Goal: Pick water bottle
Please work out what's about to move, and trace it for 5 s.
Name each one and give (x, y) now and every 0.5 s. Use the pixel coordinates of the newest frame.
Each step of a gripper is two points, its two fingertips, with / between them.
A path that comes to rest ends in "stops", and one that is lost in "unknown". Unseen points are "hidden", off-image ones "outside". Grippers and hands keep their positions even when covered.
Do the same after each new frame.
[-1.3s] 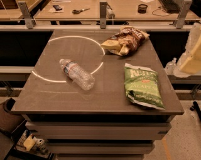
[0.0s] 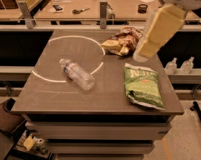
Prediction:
robot gripper: (139, 59)/(147, 34) (114, 58)/(122, 34) (91, 61)/(102, 37) (76, 67)/(91, 42) (68, 73)/(85, 47) (65, 76)/(82, 50) (59, 78)/(84, 49) (52, 81)/(86, 51) (56, 85)/(89, 59) (69, 84)/(90, 66) (75, 83)/(89, 67)

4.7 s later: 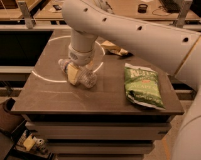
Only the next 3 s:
robot gripper: (73, 84)/(90, 68) (76, 83)/(88, 67) (76, 82)/(87, 67) (77, 83)/(88, 68) stops

